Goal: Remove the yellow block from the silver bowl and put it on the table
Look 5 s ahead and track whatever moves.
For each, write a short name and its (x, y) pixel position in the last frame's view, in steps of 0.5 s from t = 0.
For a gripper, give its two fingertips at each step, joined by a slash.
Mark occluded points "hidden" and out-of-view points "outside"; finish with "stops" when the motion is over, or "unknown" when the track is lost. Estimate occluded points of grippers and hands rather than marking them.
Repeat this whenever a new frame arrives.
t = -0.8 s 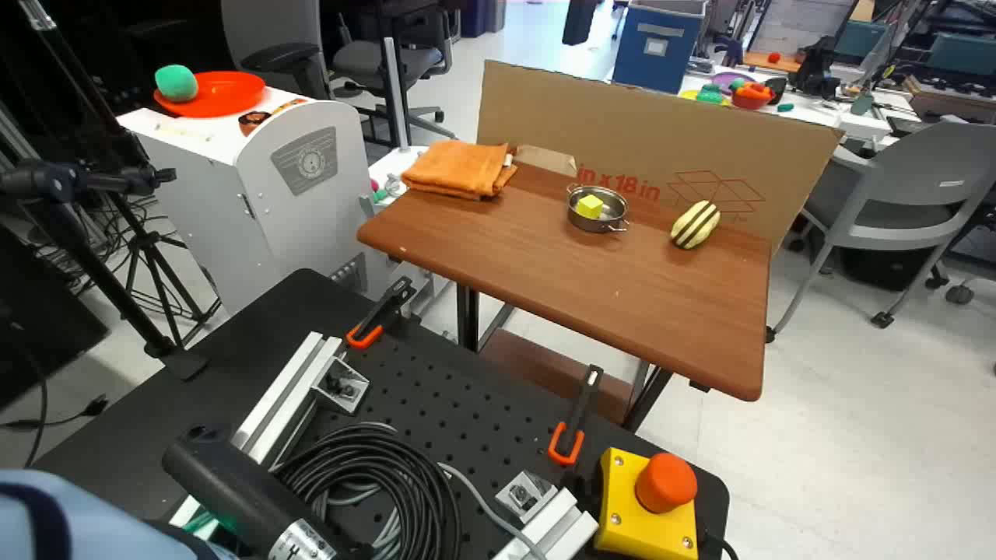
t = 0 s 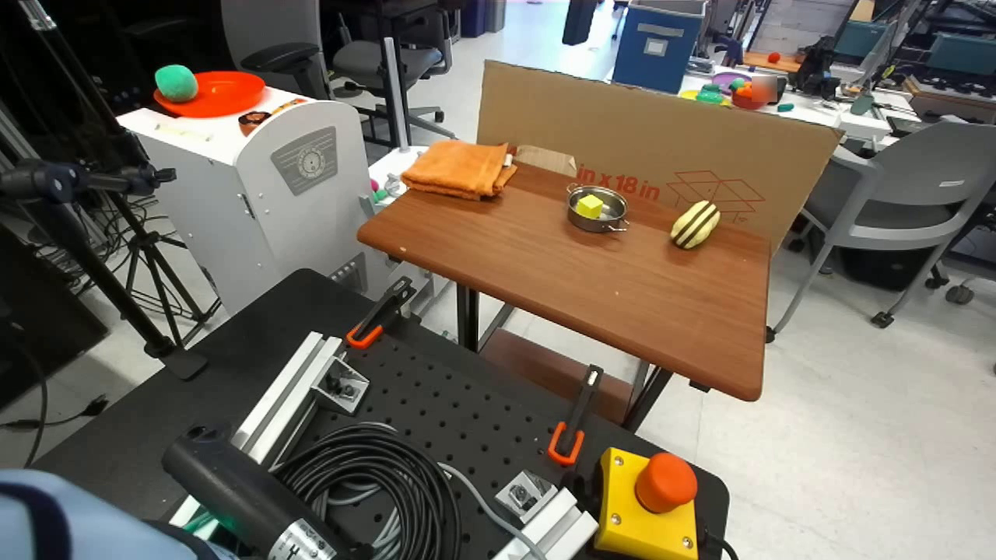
yellow block: (590, 207) (590, 207) (590, 207) (590, 207) (590, 207) (590, 207) (590, 207) (592, 210) (578, 208) (551, 202) (524, 196)
gripper: (574, 42)/(460, 12) (580, 82)/(482, 52) (622, 122)/(553, 96) (645, 139)/(588, 116) (651, 164)/(600, 142) (631, 194)/(586, 173) (620, 206)/(578, 187) (614, 215)/(587, 203) (602, 215)/(587, 209) (587, 158)/(571, 152) (531, 180)/(511, 174)

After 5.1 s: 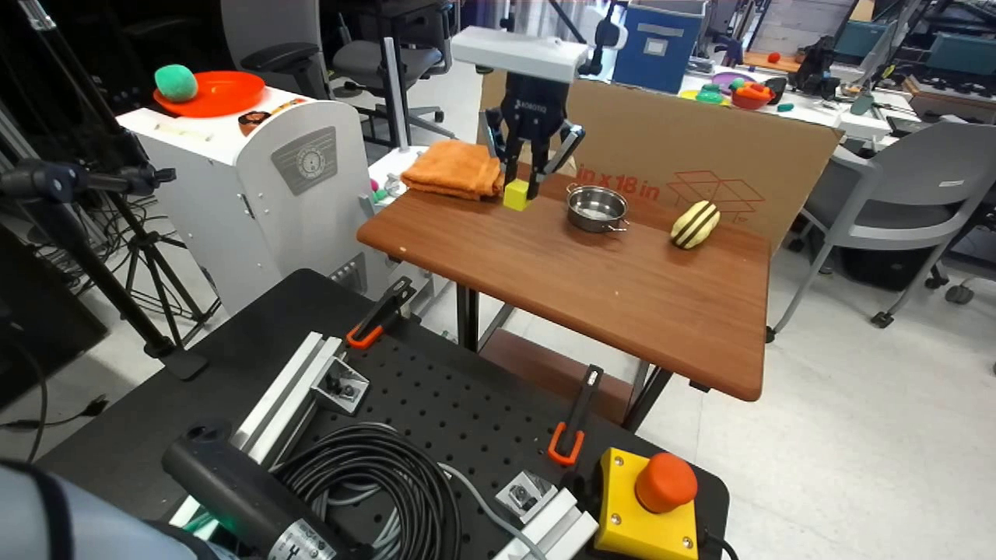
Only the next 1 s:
yellow block: (517, 194) (532, 246) (537, 263)
gripper: (532, 198)/(512, 192) (546, 259)/(526, 255) (551, 262)/(510, 253)

